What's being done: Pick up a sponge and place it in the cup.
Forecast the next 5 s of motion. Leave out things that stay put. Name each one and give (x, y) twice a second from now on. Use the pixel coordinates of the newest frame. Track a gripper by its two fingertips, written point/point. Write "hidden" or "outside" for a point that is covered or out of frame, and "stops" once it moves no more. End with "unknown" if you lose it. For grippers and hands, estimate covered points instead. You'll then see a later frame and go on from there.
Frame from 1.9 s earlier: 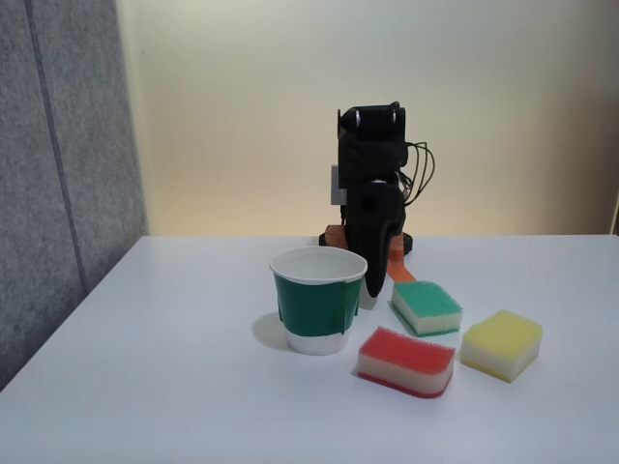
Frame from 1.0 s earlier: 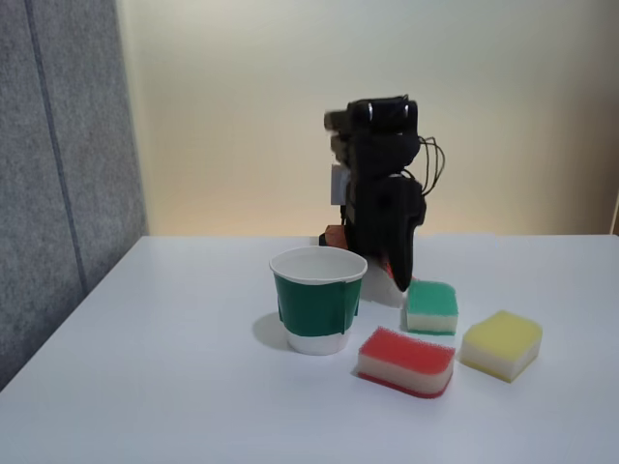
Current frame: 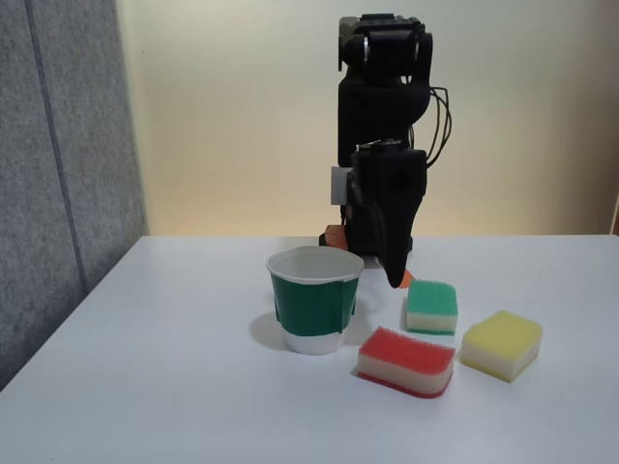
red and white sponge: (406, 362) (406, 362) (406, 362) (406, 362) (406, 362) (406, 362) (403, 368) (395, 351) (387, 276) (350, 200) (313, 172)
black robot gripper: (395, 287)/(396, 283) (387, 304)/(388, 300) (402, 332)/(403, 327) (370, 331)/(373, 323) (387, 333)/(412, 301) (386, 369)/(417, 333) (393, 380)/(410, 353) (391, 365)/(401, 346) (383, 288)/(392, 274) (344, 209)/(355, 198) (308, 180)/(319, 172)

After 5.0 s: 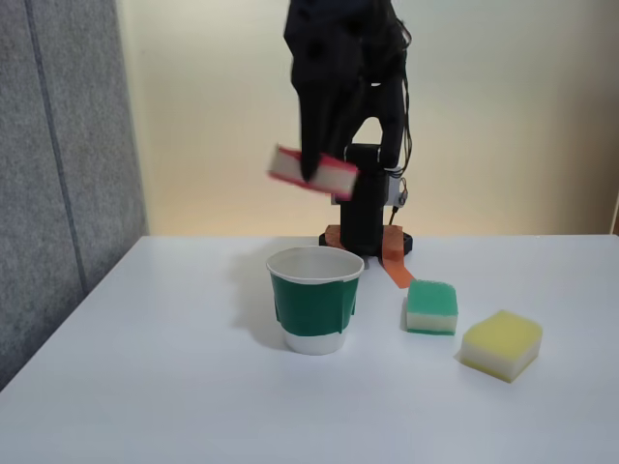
red and white sponge: (313, 172) (319, 203) (322, 217) (324, 231) (325, 237) stops
black robot gripper: (308, 180)/(319, 172) (315, 212)/(326, 201) (317, 206)/(331, 201) (318, 200)/(336, 202) (314, 181)/(338, 190) (326, 151)/(341, 159) (370, 136)/(375, 139) (395, 199)/(396, 197) (402, 274)/(403, 270) (393, 292)/(394, 288) (381, 295)/(382, 291)

